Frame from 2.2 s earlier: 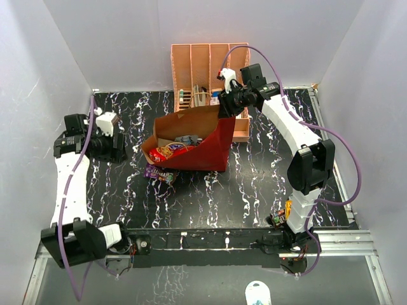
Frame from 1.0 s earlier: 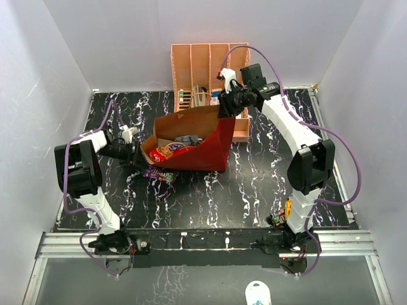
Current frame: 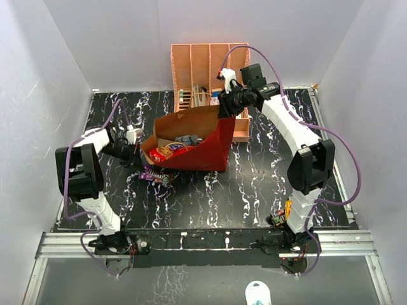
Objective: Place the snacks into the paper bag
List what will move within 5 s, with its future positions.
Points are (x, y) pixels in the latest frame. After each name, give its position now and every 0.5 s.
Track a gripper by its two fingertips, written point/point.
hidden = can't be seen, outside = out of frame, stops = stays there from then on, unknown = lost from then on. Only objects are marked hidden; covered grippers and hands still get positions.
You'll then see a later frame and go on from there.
purple candy packet: (155, 177) (126, 144) (124, 101) (163, 107) (196, 128) (181, 141) stops
robot's left gripper: (144, 171)/(145, 171) (118, 145)/(119, 146) (104, 97)/(106, 98) (151, 99)/(152, 100) (185, 121)/(186, 122) (180, 119)/(189, 128) (154, 104)/(170, 117) (152, 113)/(163, 123) (154, 106)/(157, 109) (153, 104)/(157, 106) (154, 106)/(159, 109)
robot's right gripper: (218, 117)/(223, 113) (218, 117)/(222, 113) (217, 117)/(221, 113) (216, 118)/(221, 114) (217, 117)/(221, 113) (217, 117)/(221, 113) (217, 117)/(221, 113) (218, 118)/(223, 113) (219, 116)/(228, 107) (258, 123)/(272, 113) (275, 187)/(287, 175)

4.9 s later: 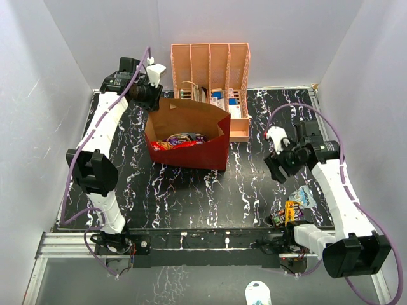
yellow candy packet: (292, 212) (292, 212) (292, 212) (291, 213) (280, 191) (253, 152) (222, 119) (205, 110) (207, 125) hidden hidden
robot's right gripper: (272, 177)/(285, 165) (279, 202)/(290, 189) (283, 206)/(291, 197) (287, 204)/(289, 202) (279, 179)/(280, 178) (257, 141)/(258, 140) (227, 102)/(228, 100) (206, 94)/(207, 93) (205, 103)/(208, 98) (216, 114)/(224, 103) (246, 165)/(253, 152)

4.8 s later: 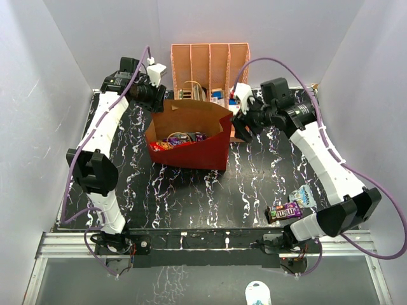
brown and purple candy packet: (284, 212) (284, 212) (284, 212) (284, 212) (281, 208) (268, 187) (255, 166) (235, 139) (208, 113) (199, 116) (197, 129)
robot's right gripper: (234, 136)/(243, 123) (261, 194)/(267, 181) (273, 207)/(278, 194) (272, 213)/(276, 199) (269, 213)/(271, 203) (264, 209)/(265, 207) (246, 179)/(247, 178) (231, 130)/(232, 128) (203, 98)/(203, 96) (194, 107)/(194, 105) (197, 113)/(201, 106)

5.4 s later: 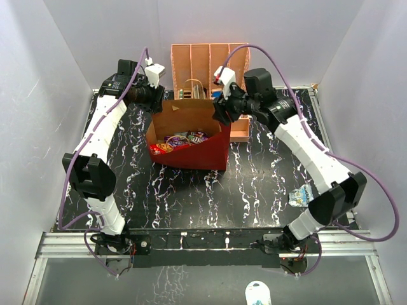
light blue snack pouch: (303, 197) (303, 197) (303, 197) (302, 196) (299, 194) (296, 191) (284, 171) (265, 142) (224, 106) (195, 125) (176, 137)
robot's right gripper: (212, 116)/(220, 107) (260, 126)/(272, 119) (295, 178)/(312, 171) (296, 197)/(316, 191) (295, 199)/(312, 194) (296, 193)/(302, 192) (288, 172)/(292, 170) (267, 141)/(271, 139) (227, 103)/(230, 99) (191, 115)/(196, 108) (197, 119)/(205, 107)

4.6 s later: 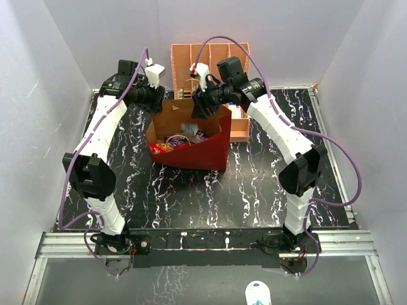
light blue snack pouch: (190, 131) (173, 138) stops
robot's left gripper: (152, 106)/(161, 110) (151, 104)/(161, 109) (145, 97)/(161, 105) (139, 98)/(159, 108) (98, 99)/(124, 101) (93, 98)/(120, 98) (95, 103)/(122, 103) (92, 105)/(119, 105) (92, 105)/(120, 107) (92, 107)/(119, 109) (93, 110)/(120, 112)
robot's right gripper: (192, 116)/(197, 108) (198, 118)/(207, 106) (211, 121)/(222, 106) (230, 119)/(244, 106) (267, 101)/(291, 95) (269, 105)/(294, 100) (277, 106)/(303, 100) (281, 105)/(308, 99) (282, 105)/(310, 99) (281, 106)/(308, 100) (279, 106)/(306, 100)

